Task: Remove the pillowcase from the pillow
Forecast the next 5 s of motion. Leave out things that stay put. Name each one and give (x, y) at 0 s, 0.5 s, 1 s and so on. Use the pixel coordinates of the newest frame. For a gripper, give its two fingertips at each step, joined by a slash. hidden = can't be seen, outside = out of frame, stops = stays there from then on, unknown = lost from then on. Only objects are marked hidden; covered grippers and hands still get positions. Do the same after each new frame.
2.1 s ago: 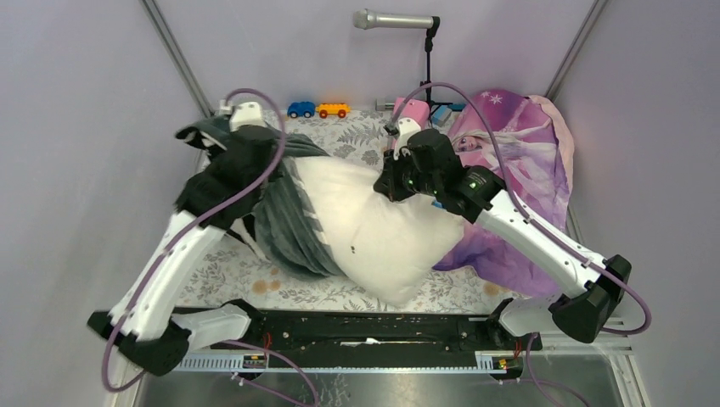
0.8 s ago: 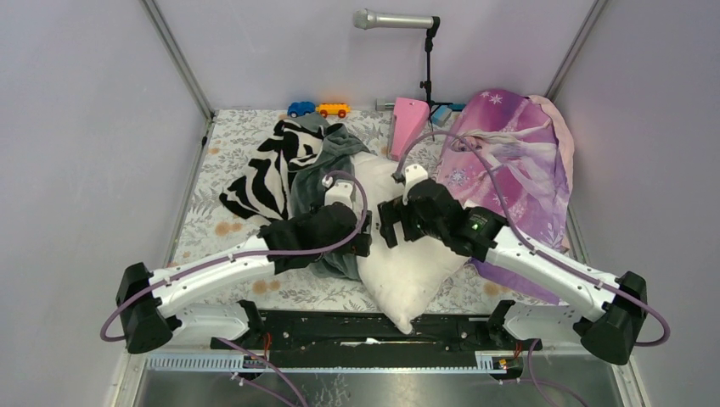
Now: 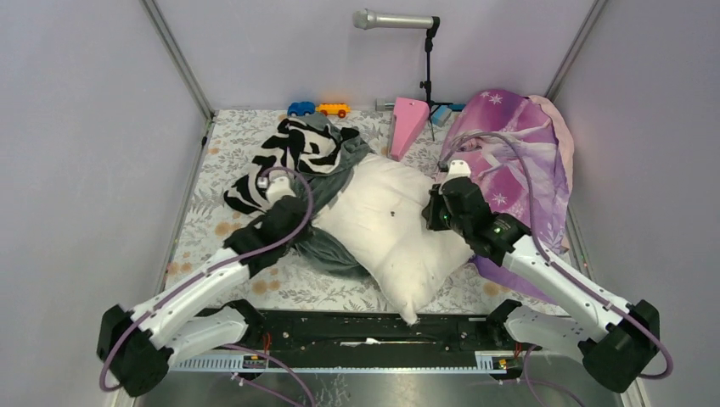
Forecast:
white pillow: (386, 227) (382, 228) (379, 247) (379, 247) (377, 245) (380, 220) (380, 208) (382, 204) (395, 226) (404, 242) (402, 235)
zebra-print and grey pillowcase: (302, 190) (293, 191) (292, 191) (292, 191) (291, 192) (294, 197) (295, 203) (299, 207) (301, 215) (299, 221) (299, 213)
robot's left gripper: (304, 223)/(307, 222) (276, 199)/(276, 199) (288, 205)/(288, 205) (290, 207)/(291, 207) (287, 209)/(287, 209) (273, 208)/(274, 208) (250, 204)/(251, 204) (260, 202)/(280, 196) (300, 203)/(330, 203) (307, 230)/(338, 230) (296, 214)/(323, 205)
robot's right gripper: (424, 212)/(424, 212) (427, 203)/(429, 203) (403, 203)/(431, 200) (346, 232)/(375, 216) (353, 253)/(375, 238) (376, 208)/(376, 208) (409, 164)/(409, 164) (406, 173)/(408, 173) (374, 200)/(401, 188) (349, 257)/(370, 228) (352, 252)/(376, 230)

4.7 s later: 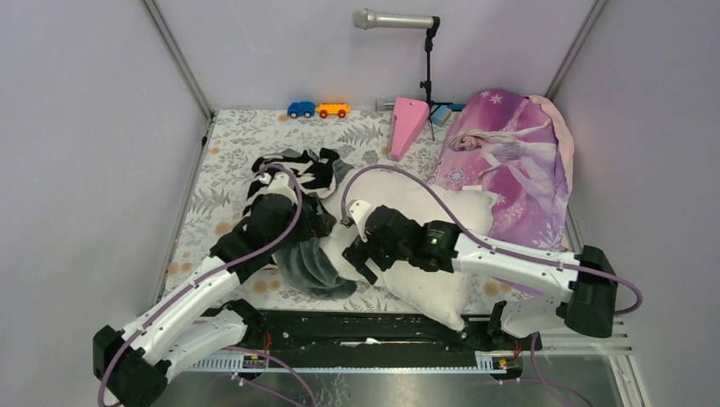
white pillow: (405, 242) (399, 229) (396, 226) (394, 225) (407, 223) (413, 222) (413, 221) (415, 221) (416, 223) (417, 230) (421, 246)
zebra-print and grey pillowcase: (299, 221) (299, 206) (292, 193) (290, 191) (312, 193) (322, 194) (323, 193) (332, 196) (334, 197) (333, 201) (333, 203)
purple princess-print cloth: (507, 189) (507, 189) (507, 189) (507, 189) (516, 190) (520, 191) stops
robot's left gripper: (305, 223)/(333, 219) (280, 211)/(308, 201) (290, 249)/(312, 233) (303, 241)/(318, 231) (282, 219)/(285, 216) (268, 216)/(285, 206) (256, 202)/(288, 196) (289, 202)/(319, 203) (288, 209)/(316, 206) (290, 206)/(296, 204) (295, 216)/(299, 215)
robot's right gripper: (359, 269)/(379, 242) (349, 236)/(373, 220) (351, 221)/(351, 221) (352, 222)/(352, 222) (394, 195)/(394, 195) (411, 197)/(411, 197) (403, 198)/(403, 198) (400, 198)/(400, 198) (401, 198)/(401, 198) (433, 197)/(433, 197) (380, 200)/(405, 183)

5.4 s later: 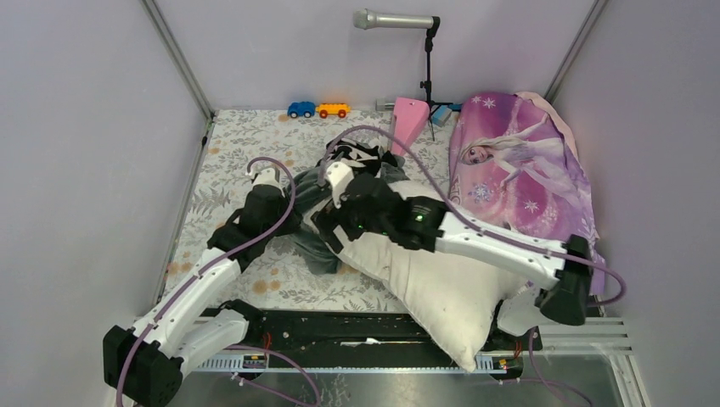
white pillow: (428, 262) (428, 263) (432, 258) (437, 238) (447, 225) (429, 230) (343, 208) (274, 196) (257, 207) (255, 205) (253, 202)
zebra-print and grey pillowcase: (338, 203) (337, 203) (336, 197) (322, 194) (308, 194) (272, 177) (253, 179) (257, 174) (266, 171) stops
robot's left gripper: (297, 217)/(300, 216) (295, 218)/(298, 217) (303, 198)/(305, 196) (275, 193)/(277, 191) (256, 159)/(258, 157) (228, 149)/(249, 125) (214, 158)/(238, 135) (227, 179)/(253, 161) (237, 193)/(261, 175) (251, 197)/(276, 185) (240, 198)/(270, 189)
robot's right gripper: (321, 235)/(345, 208) (342, 222)/(343, 221) (373, 219)/(373, 219) (438, 186)/(438, 186) (444, 173)/(444, 173) (411, 176)/(411, 176) (316, 138)/(316, 138) (273, 111)/(312, 93) (382, 170)/(416, 160) (440, 195)/(473, 196) (460, 204)/(492, 204)

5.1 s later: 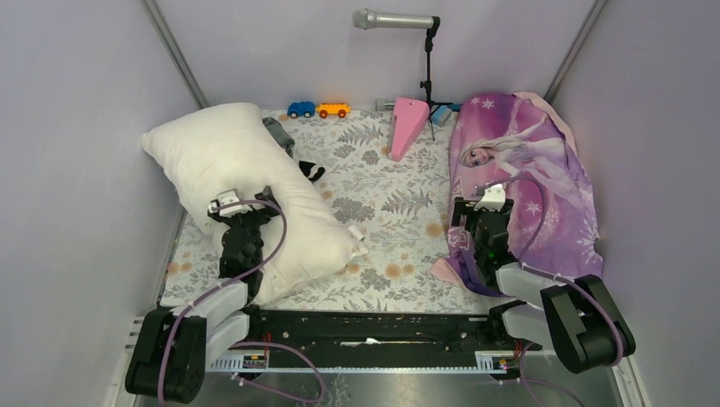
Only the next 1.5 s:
white pillow: (252, 201) (251, 195) (251, 189) (251, 186)
robot's left gripper: (238, 197)/(268, 188) (238, 188)/(267, 180) (242, 179)/(271, 172) (246, 174)/(276, 171)
robot's right gripper: (460, 203)/(492, 204) (463, 196)/(494, 197) (474, 189)/(505, 194) (474, 189)/(504, 194)

